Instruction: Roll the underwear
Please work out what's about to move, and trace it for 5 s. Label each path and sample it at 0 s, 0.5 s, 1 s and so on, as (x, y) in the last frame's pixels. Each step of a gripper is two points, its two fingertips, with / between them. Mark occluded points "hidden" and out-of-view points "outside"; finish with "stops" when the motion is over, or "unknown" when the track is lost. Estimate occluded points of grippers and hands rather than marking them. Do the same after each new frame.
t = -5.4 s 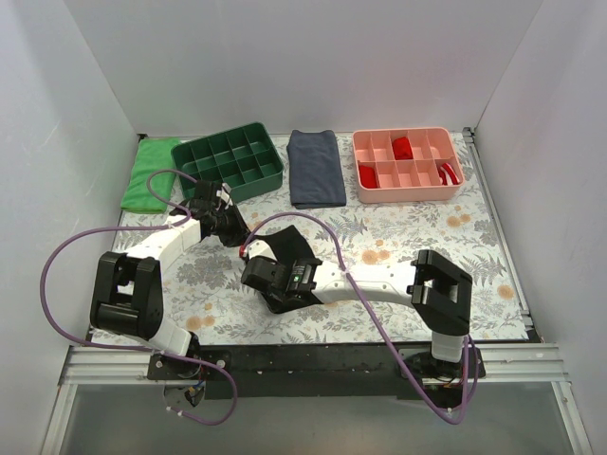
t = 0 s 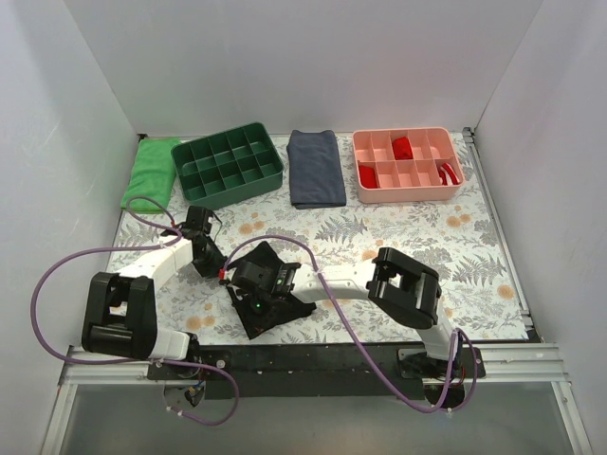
robot's left gripper: (221, 273)/(222, 272) (224, 268)/(227, 266) (222, 259)/(228, 254) (245, 250)/(249, 247) (250, 262)/(254, 259) (255, 267)/(258, 265) (271, 257)/(275, 255) (246, 238)/(252, 234) (219, 249)/(224, 245) (212, 248)/(215, 244) (212, 249)/(215, 245)
robot's right gripper: (251, 335)/(251, 335) (254, 337)/(263, 327) (260, 313)/(269, 305) (295, 279)/(295, 279) (302, 298)/(302, 298) (311, 291)/(311, 291) (321, 288)/(321, 288) (288, 282)/(297, 277) (256, 312)/(265, 304) (251, 315)/(263, 304) (254, 323)/(265, 313)

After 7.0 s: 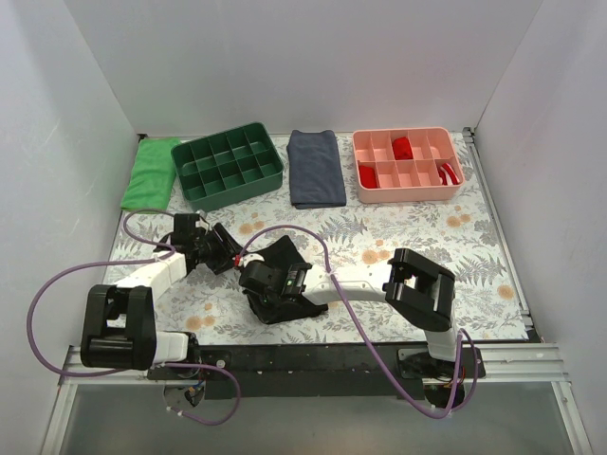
black underwear: (283, 282) (284, 283) (285, 284) (287, 284) (289, 285) (291, 288) (296, 289) (301, 290) (304, 290) stops
robot's left gripper: (238, 262)/(247, 253) (241, 264)/(249, 256) (244, 261)/(250, 257) (250, 258)/(251, 257) (250, 256)/(251, 256) (253, 248)/(254, 247) (278, 246)/(279, 246) (290, 250)/(291, 250) (298, 251)/(299, 251) (297, 240)/(308, 239) (295, 235)/(311, 233)
robot's right gripper: (261, 317)/(261, 317) (261, 317)/(261, 317) (261, 317)/(261, 317) (261, 318)/(261, 318) (265, 316)/(265, 316) (276, 312)/(276, 312) (291, 314)/(291, 314) (309, 316)/(309, 316) (313, 316)/(313, 316) (309, 309)/(318, 310) (325, 297)/(329, 297)

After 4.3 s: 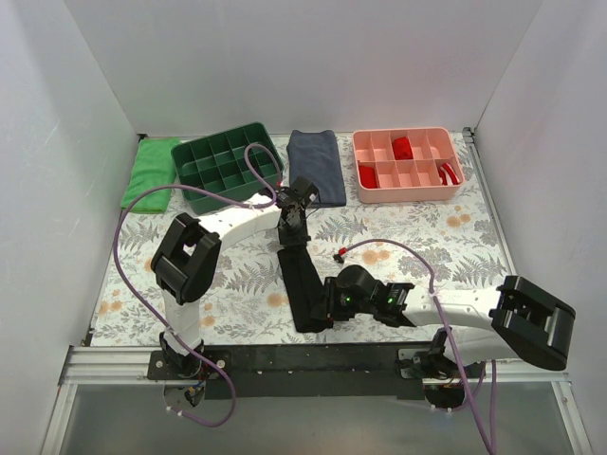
black underwear: (304, 289) (305, 288) (305, 288) (305, 288) (305, 288) (305, 288) (304, 287) (304, 287) (305, 288) (314, 284) (326, 280)
robot's left gripper: (297, 249)/(300, 249) (297, 238)/(310, 236) (294, 233)/(308, 231) (308, 250)/(309, 250) (312, 255)/(313, 255) (314, 247)/(317, 247) (292, 217)/(298, 216) (243, 228)/(272, 215) (240, 233)/(269, 220) (243, 240)/(271, 227) (260, 225)/(287, 213)
robot's right gripper: (311, 314)/(317, 314) (316, 307)/(327, 307) (314, 297)/(314, 297) (311, 304)/(311, 304) (323, 309)/(323, 309) (318, 310)/(318, 310) (311, 294)/(312, 294) (292, 313)/(304, 308) (300, 320)/(313, 315) (330, 301)/(344, 298) (323, 281)/(336, 277)

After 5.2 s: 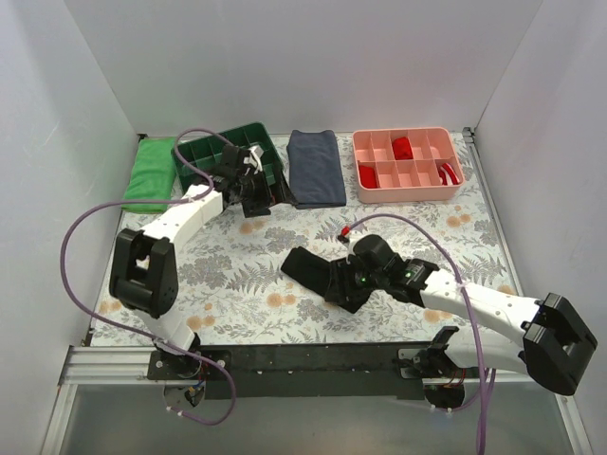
black underwear: (327, 280) (327, 280) (327, 280) (325, 280) (322, 280) (318, 277) (313, 274) (311, 272) (311, 272) (308, 270) (304, 268)
robot's left gripper: (271, 212)/(297, 202) (308, 225)/(334, 220) (313, 231)/(338, 226) (305, 248)/(330, 242) (293, 263)/(319, 257) (287, 283)/(313, 276) (286, 279)/(312, 272) (287, 256)/(315, 253) (277, 277)/(305, 274) (282, 286)/(309, 280) (284, 292)/(310, 285)
robot's right gripper: (325, 298)/(337, 294) (314, 319)/(326, 315) (322, 325)/(335, 323) (329, 316)/(344, 315) (337, 297)/(353, 297) (321, 267)/(337, 263) (330, 250)/(347, 246) (352, 266)/(362, 265) (344, 259)/(354, 257) (329, 244)/(339, 242) (320, 243)/(330, 240)

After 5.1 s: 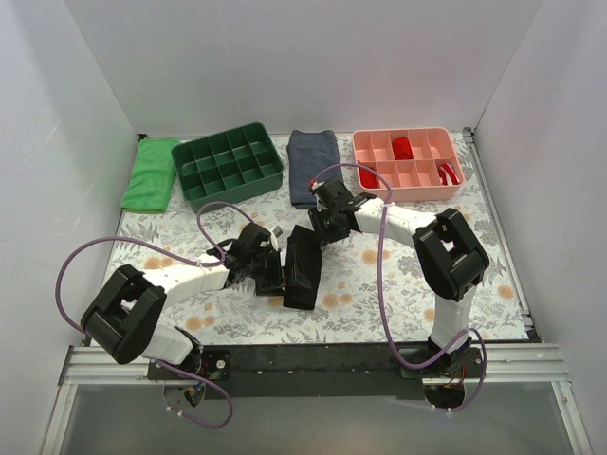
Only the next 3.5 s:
robot's left gripper: (284, 292)/(310, 285) (281, 278)/(307, 273) (312, 238)/(312, 238) (297, 266)/(297, 265) (300, 264)/(300, 264) (294, 270)/(294, 270) (284, 270)/(301, 261) (295, 263)/(307, 252)
robot's right gripper: (319, 244)/(328, 241) (332, 238)/(347, 233) (352, 252)/(352, 252) (351, 265)/(351, 265) (345, 273)/(345, 273) (340, 278)/(340, 278) (337, 279)/(339, 279) (339, 272)/(343, 271)

